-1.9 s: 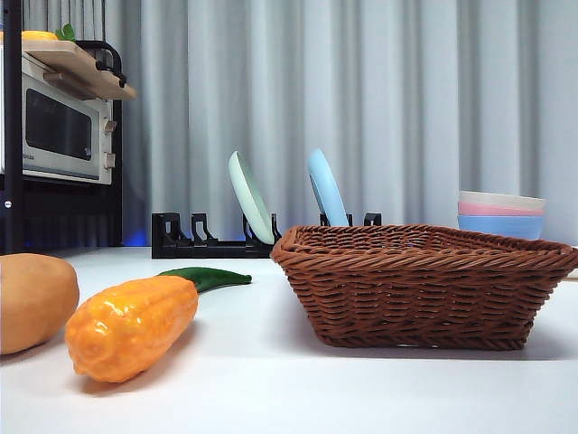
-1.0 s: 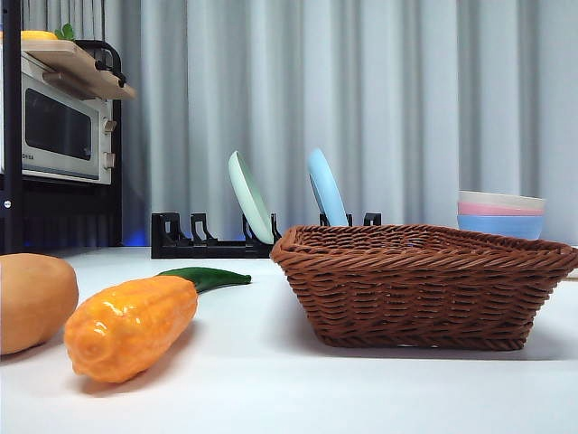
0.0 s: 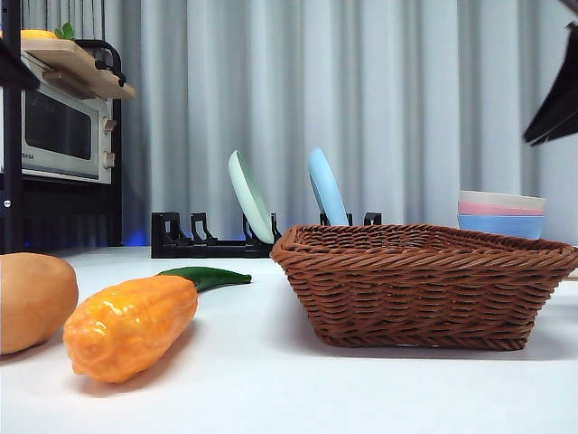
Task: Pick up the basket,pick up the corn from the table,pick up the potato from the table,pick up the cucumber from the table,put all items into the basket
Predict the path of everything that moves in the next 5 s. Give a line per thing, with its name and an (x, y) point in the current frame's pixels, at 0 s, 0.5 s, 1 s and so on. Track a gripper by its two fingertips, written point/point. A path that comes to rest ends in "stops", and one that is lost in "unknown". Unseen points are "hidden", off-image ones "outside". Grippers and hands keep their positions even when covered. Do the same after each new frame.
brown wicker basket: (424, 285) (424, 285) (425, 283) (437, 226) (444, 147) (458, 123) (462, 123) (443, 142) (421, 148) (415, 145) (415, 145)
green cucumber: (197, 280) (197, 280) (197, 280) (197, 280) (197, 280) (197, 280) (191, 177) (250, 42) hidden hidden hidden
left gripper: (36, 88)/(40, 83) (18, 119)/(63, 70) (17, 120)/(66, 68) (45, 136)/(98, 85) (117, 208)/(175, 184) (159, 268)/(210, 268) (167, 179)/(202, 182) outside (348, 114)/(393, 105) outside (0, 59)/(86, 63)
right gripper: (524, 138)/(530, 145) (484, 172)/(544, 209) (458, 243)/(522, 251) (467, 194)/(490, 200) (481, 117)/(490, 123) (499, 92)/(508, 98) (503, 93)/(511, 100) (475, 116)/(485, 121) (456, 115)/(466, 120) (452, 107)/(462, 112) (452, 107)/(462, 112)

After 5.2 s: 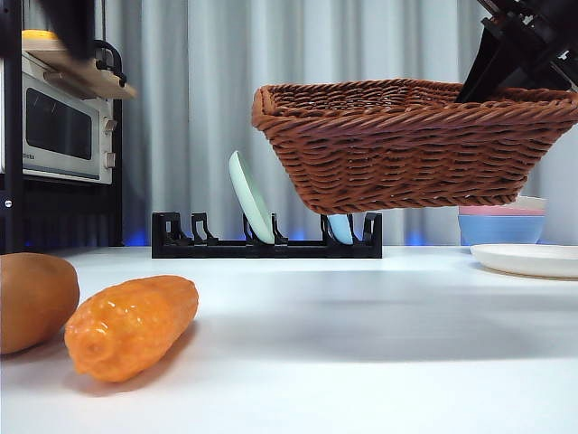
brown wicker basket: (415, 145) (416, 145) (416, 146) (416, 146) (416, 146) (414, 146) (408, 148) (409, 147) (417, 149) (431, 150) (428, 149)
tan potato: (24, 303) (25, 303) (29, 284) (42, 215) hidden (322, 79) (318, 116) (318, 114) (327, 119) (348, 124) (344, 123)
orange-yellow corn: (132, 326) (132, 326) (132, 326) (132, 326) (132, 326) (132, 326) (132, 326) (132, 326) (131, 327) (130, 272) (131, 119)
left gripper: (0, 59)/(86, 63) (0, 244)/(76, 250) (0, 284)/(92, 290) (0, 212)/(79, 224) outside (296, 70)/(370, 39) (282, 54)/(367, 17) outside (88, 238)/(185, 221) (104, 272)/(190, 288) (113, 104)/(176, 108)
right gripper: (452, 107)/(462, 112) (451, 108)/(461, 113) (451, 108)/(461, 114) (451, 108)/(461, 114) (451, 108)/(461, 114) (448, 109)/(458, 114) (442, 109)/(452, 115) (442, 109)/(452, 114) (449, 114)/(459, 119) (465, 119)/(475, 125) (462, 118)/(472, 123)

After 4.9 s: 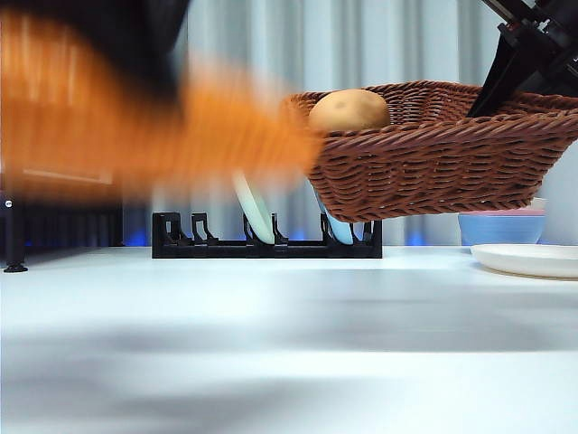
brown wicker basket: (432, 150) (420, 148) (417, 148) (407, 147) (388, 212) (378, 270) (375, 283) stops
tan potato: (349, 124) (332, 120) (330, 120) (319, 116) (312, 183) (309, 240) (307, 253) stops
orange-yellow corn: (131, 119) hidden (376, 52) (394, 126) (377, 196) (366, 254) (362, 268) stops
left gripper: (113, 104)/(176, 108) outside (352, 74)/(427, 46) (343, 109)/(449, 46) outside outside outside (52, 22)/(61, 18) (67, 55)/(74, 48) (68, 53)/(76, 46) outside
right gripper: (466, 119)/(476, 125) (452, 114)/(462, 120) (449, 114)/(459, 119) (443, 108)/(453, 113) (426, 171)/(442, 179) (411, 197)/(468, 223) (450, 94)/(498, 121) (508, 48)/(520, 57) (532, 66)/(536, 73) stops

